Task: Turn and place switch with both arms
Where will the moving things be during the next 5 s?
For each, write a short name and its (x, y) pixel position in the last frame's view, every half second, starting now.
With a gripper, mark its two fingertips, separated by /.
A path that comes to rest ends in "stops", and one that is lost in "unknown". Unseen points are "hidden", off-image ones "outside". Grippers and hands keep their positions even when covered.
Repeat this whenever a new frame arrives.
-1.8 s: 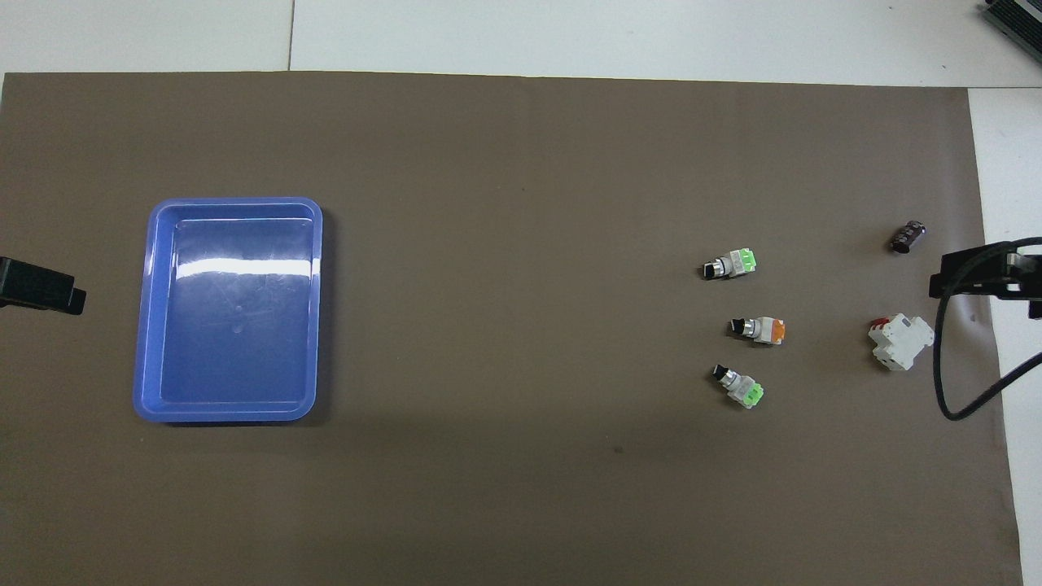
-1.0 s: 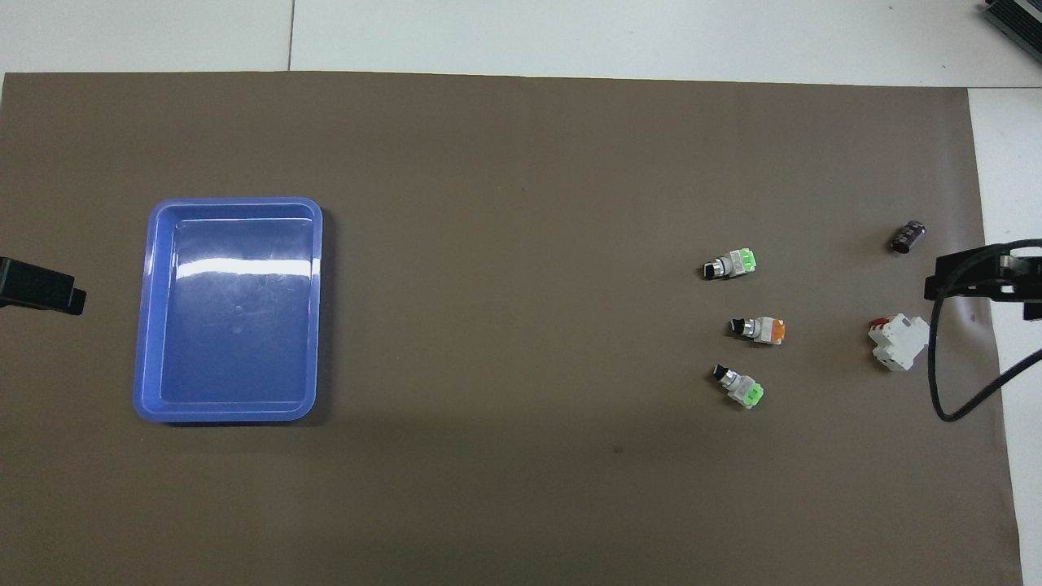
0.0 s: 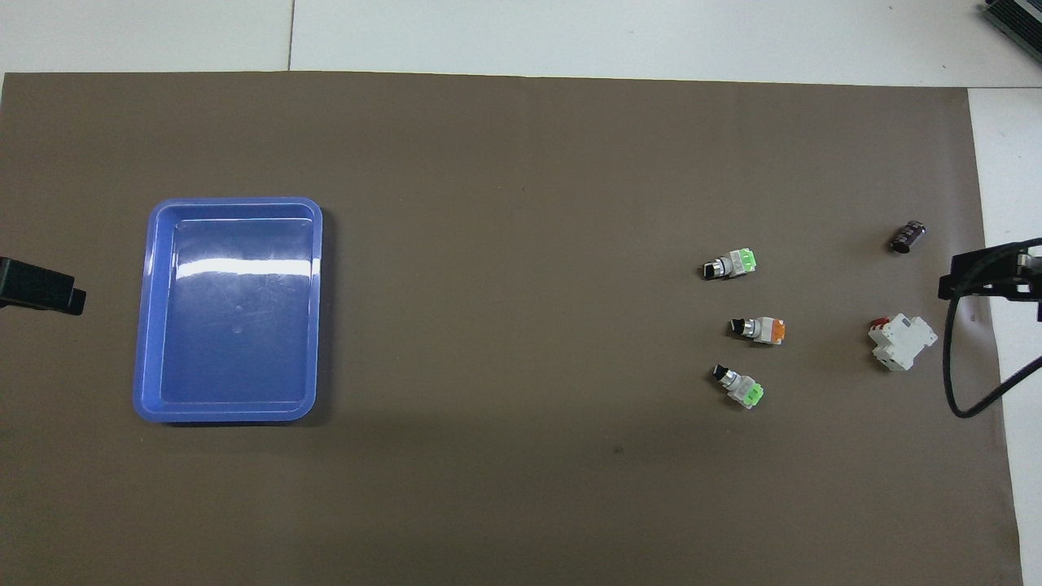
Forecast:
robot's right gripper: (1038, 316)/(945, 294) (1033, 316)/(940, 294) (1033, 317)/(940, 293) (1033, 319)/(940, 291) (1012, 334)/(928, 284) (923, 362)/(869, 296) (785, 387)/(762, 323) (768, 404)/(761, 343) (756, 417)/(757, 360) (747, 419)/(750, 375) (735, 404)/(735, 378)

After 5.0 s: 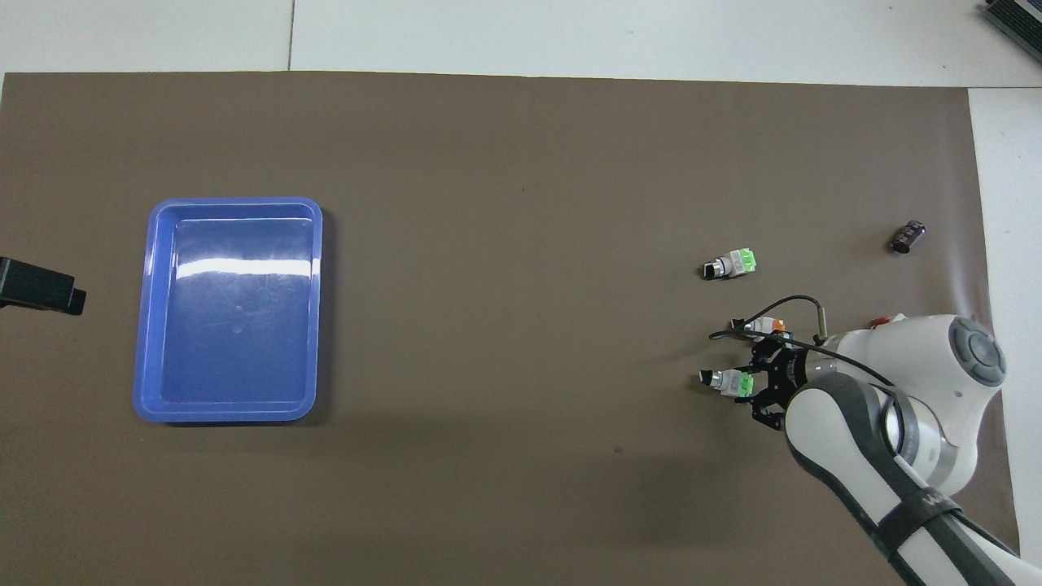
green-backed selector switch: (728, 383) (725, 378) (656, 344) (538, 310) (441, 312) (405, 331) (405, 328) (413, 317) stops
robot's left gripper: (72, 302)/outside (74, 302)/outside (91, 320)/outside (234, 338)/(155, 345) (339, 298)/(282, 343) (352, 279)/(331, 319) (350, 304)/(330, 346) (351, 290)/(336, 332) (378, 281)/(363, 323) stops
robot's right gripper: (734, 404)/(733, 378) (737, 396)/(726, 368) (667, 363)/(656, 328) (552, 333)/(546, 295) (440, 331)/(435, 292) (420, 352)/(413, 313) (425, 346)/(420, 306) (432, 335)/(430, 296) stops

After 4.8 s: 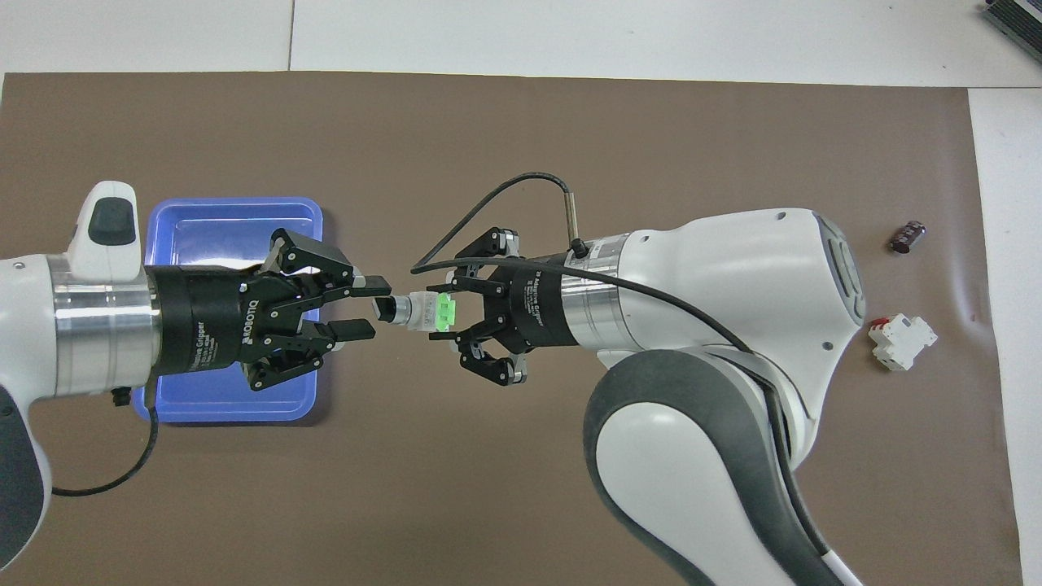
robot's left gripper: (382, 286)/(368, 326) (380, 286)/(369, 318) (380, 286)/(367, 317) (380, 287)/(367, 314) (380, 288)/(367, 313) (379, 290)/(369, 307) (382, 284)/(375, 295) (390, 290)/(386, 296) (390, 290)/(386, 295) (392, 296)/(387, 296) (390, 322)/(384, 317)

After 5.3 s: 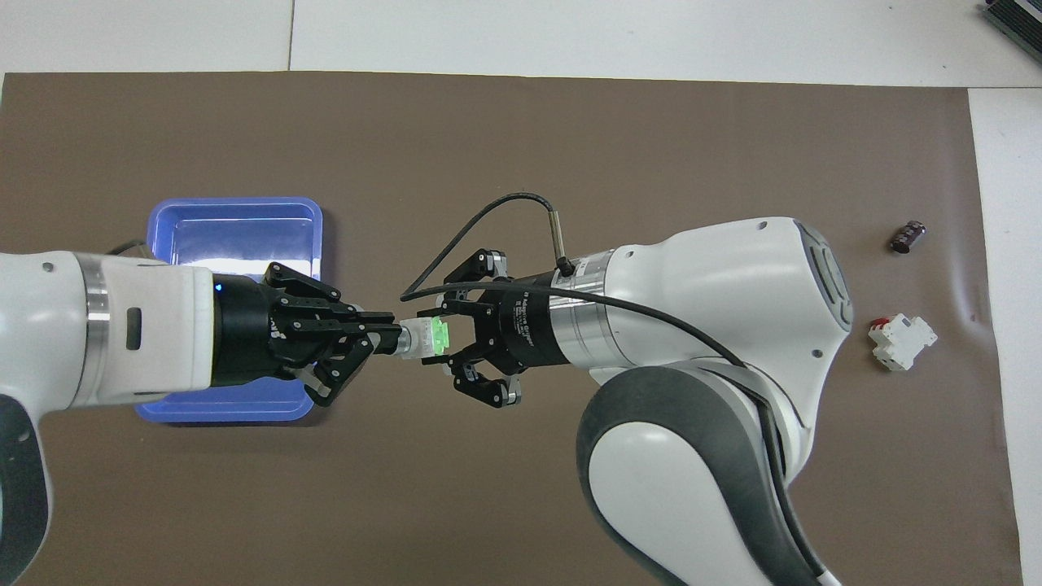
green-backed selector switch: (412, 337) (407, 344) (407, 345) (400, 363) (352, 351) (291, 363) (284, 358) (286, 358) (290, 379) (285, 373) (283, 371)
robot's left gripper: (392, 333)/(387, 325) (387, 345)/(383, 336) (386, 346)/(382, 337) (377, 370)/(375, 361) (330, 353)/(328, 345) (261, 366)/(259, 358) (265, 355)/(264, 349) (268, 352)/(268, 346) (268, 391)/(262, 367) (266, 404)/(238, 355) (257, 383)/(208, 353)
robot's right gripper: (427, 357)/(423, 318) (422, 364)/(418, 325) (421, 364)/(417, 326) (462, 374)/(447, 286) (562, 352)/(523, 276) (743, 280)/(677, 239) (956, 269)/(872, 252) (1023, 296)/(931, 280) (1015, 296)/(922, 281) stops

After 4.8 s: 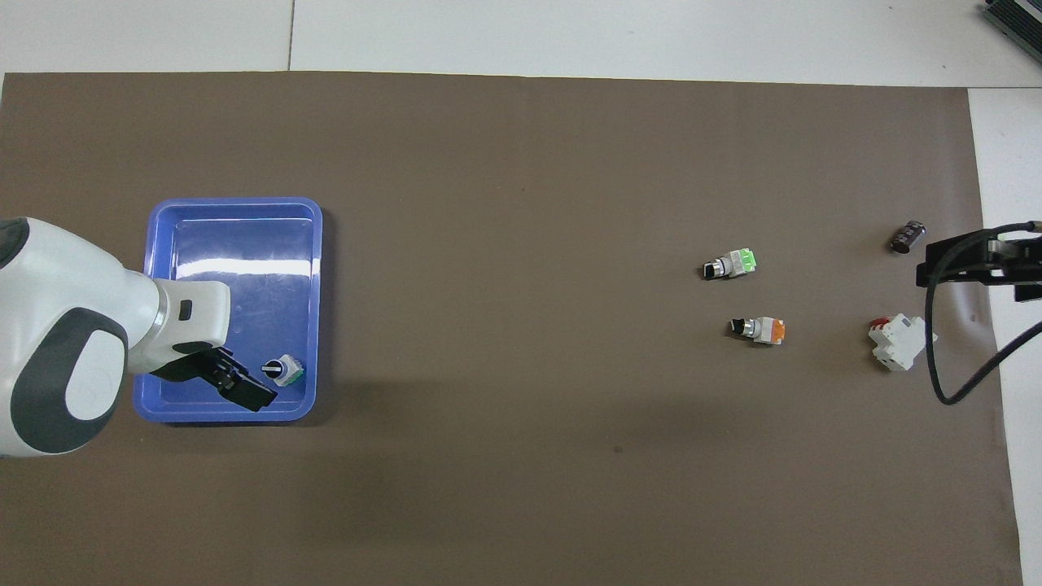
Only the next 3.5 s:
robot's left gripper: (267, 396)/(226, 359) (240, 352)/(177, 332) (153, 283)/(68, 268) (100, 264)/(8, 250) (106, 274)/(12, 259) (92, 275)/outside (87, 277)/outside unknown

